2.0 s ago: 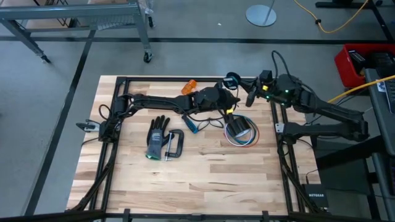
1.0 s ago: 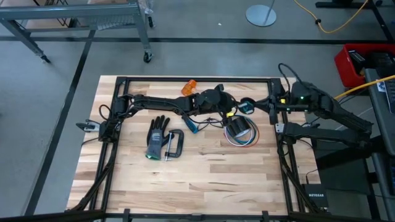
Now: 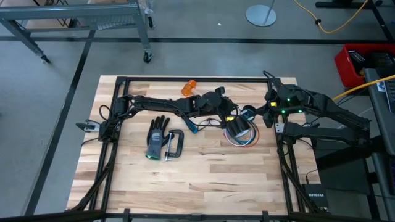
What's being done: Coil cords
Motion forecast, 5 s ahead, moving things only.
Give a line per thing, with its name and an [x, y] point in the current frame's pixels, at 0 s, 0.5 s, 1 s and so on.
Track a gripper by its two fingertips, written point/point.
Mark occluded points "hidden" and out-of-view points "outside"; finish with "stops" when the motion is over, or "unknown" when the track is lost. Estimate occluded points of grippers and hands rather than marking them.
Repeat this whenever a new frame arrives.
thin teal cord: [240, 116] [240, 116] [240, 116] [240, 117] [240, 119] [240, 123] [241, 126] [241, 126] [242, 126] stops
robot's left gripper: [237, 104]/[238, 105] [237, 105]/[237, 105] [237, 105]/[237, 105] [235, 106]/[236, 106] [231, 109]/[232, 111] [228, 113]/[228, 114] [227, 113]/[227, 114] [223, 117]/[224, 122] [231, 119]/[231, 125] [233, 121]/[233, 127] [235, 121]/[234, 126]

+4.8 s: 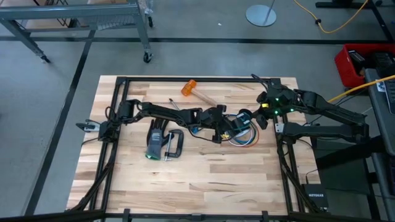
round black wire spool: [244, 117] [244, 117] [244, 115] [243, 107] [242, 104] [241, 104] [242, 106] [246, 115] [246, 117] [241, 116] [238, 112]
thin teal cord: [244, 127] [244, 127] [246, 126] [247, 120] [245, 118] [245, 118] [245, 119] [245, 125] [241, 124] [234, 117] [231, 115]
robot's left gripper: [233, 122]/[232, 127] [234, 123]/[234, 126] [230, 126]/[230, 128] [235, 133]/[235, 139] [237, 124]/[238, 129] [238, 123]/[239, 128] [238, 126]/[238, 126] [226, 121]/[226, 121] [224, 109]/[224, 109] [223, 105]/[223, 105] [225, 109]/[225, 109]
robot's right gripper: [250, 117]/[250, 117] [250, 117]/[250, 117] [250, 115]/[250, 115] [249, 106]/[249, 106] [247, 104]/[247, 104] [247, 104]/[247, 104] [247, 105]/[247, 105] [252, 117]/[252, 117] [253, 118]/[253, 118] [246, 117]/[246, 117] [245, 111]/[245, 111]

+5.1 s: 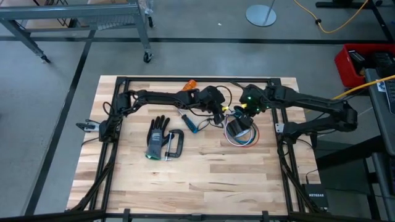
round black wire spool: [238, 112] [238, 109] [235, 106] [232, 105] [231, 106] [231, 108] [231, 110] [231, 112] [231, 114] stops
thin teal cord: [230, 114] [231, 108] hidden hidden hidden hidden hidden [229, 125] [230, 131] [230, 135] [230, 137]
robot's left gripper: [225, 109]/[225, 109] [229, 106]/[229, 106] [233, 107]/[233, 107] [236, 108]/[236, 108] [237, 109]/[237, 109] [238, 109]/[238, 112] [239, 113]/[239, 117] [241, 119]/[240, 123] [238, 123]/[237, 127] [226, 119]/[225, 122] [209, 114]/[210, 115]
robot's right gripper: [244, 111]/[244, 111] [244, 107]/[244, 107] [241, 105]/[241, 105] [236, 101]/[236, 101] [233, 100]/[233, 100] [232, 102]/[232, 102] [233, 104]/[233, 104] [233, 110]/[233, 110] [234, 112]/[234, 112] stops

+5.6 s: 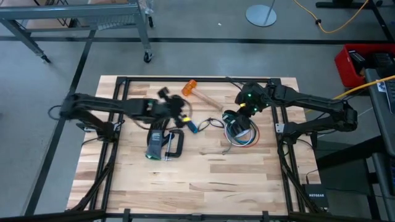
round black wire spool: [230, 117] [216, 105] [209, 105] [206, 115] [205, 114] [203, 112] [203, 111] [203, 111] [200, 103] [195, 89] [192, 79]
thin teal cord: [230, 140] [221, 122] [212, 125] [212, 134] [213, 132] [211, 125] [211, 126] [210, 126] [209, 117] [207, 102] [205, 93]
robot's left gripper: [184, 102]/[184, 102] [174, 98]/[174, 98] [183, 97]/[183, 97] [190, 104]/[190, 104] [191, 100]/[192, 105] [198, 108]/[198, 113] [199, 111]/[199, 112] [199, 111]/[199, 111] [198, 110]/[198, 110] [194, 96]/[194, 96] [188, 81]/[188, 81]
robot's right gripper: [235, 116]/[235, 116] [218, 102]/[218, 102] [214, 100]/[214, 99] [208, 112]/[208, 111] [208, 111]/[208, 111] [206, 107]/[206, 107] [206, 107]/[206, 107] [206, 108]/[206, 107] [211, 107]/[210, 104] [221, 98]/[221, 95] [213, 95]/[214, 93]

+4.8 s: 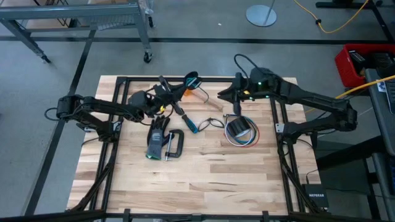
round black wire spool: [193, 81] [191, 77] [191, 75] [191, 75] [191, 75] [190, 75] [190, 75] [190, 76] [195, 82] [198, 89] [200, 95]
thin teal cord: [206, 94] [204, 92] [203, 91] [203, 91] [203, 91] [203, 91] [202, 92] [198, 97] [191, 103] [191, 106] [196, 108]
robot's left gripper: [189, 84]/[189, 84] [187, 78]/[187, 78] [187, 78]/[187, 78] [187, 78]/[187, 78] [186, 78]/[186, 78] [187, 78]/[187, 78] [187, 79]/[187, 79] [187, 79]/[187, 79] [189, 81]/[189, 81] [194, 91]/[194, 91] [193, 95]/[193, 95]
robot's right gripper: [218, 97]/[218, 95] [205, 98]/[206, 96] [204, 96]/[205, 94] [205, 94]/[206, 91] [205, 93]/[206, 91] [205, 94]/[206, 91] [203, 94]/[203, 93] [197, 98]/[197, 98] [191, 104]/[191, 104] [185, 107]/[185, 107] [190, 104]/[190, 104]

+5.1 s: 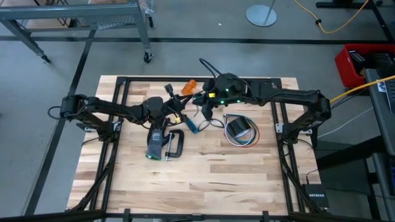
round black wire spool: [200, 96] [201, 95] [199, 95] [197, 98] [194, 105] [193, 112] stops
thin teal cord: [197, 108] [209, 95] [212, 92] [212, 90] [207, 91] [202, 93] [202, 94] stops
robot's left gripper: [193, 96]/[193, 96] [192, 95]/[192, 95] [191, 95]/[191, 95] [190, 97]/[190, 97] [192, 103]/[192, 103] [191, 102]/[191, 102] [185, 102]/[186, 104] [186, 113]/[187, 116] [189, 105]/[190, 109] [191, 107]/[192, 110] [191, 111]/[191, 114]
robot's right gripper: [193, 102]/[193, 102] [209, 94]/[209, 94] [218, 94]/[218, 94] [226, 90]/[226, 90] [222, 88]/[222, 88] [221, 89]/[221, 89] [221, 89]/[222, 88] [221, 89]/[222, 88] [221, 89]/[222, 88] [220, 88]/[220, 88] [216, 92]/[216, 91]

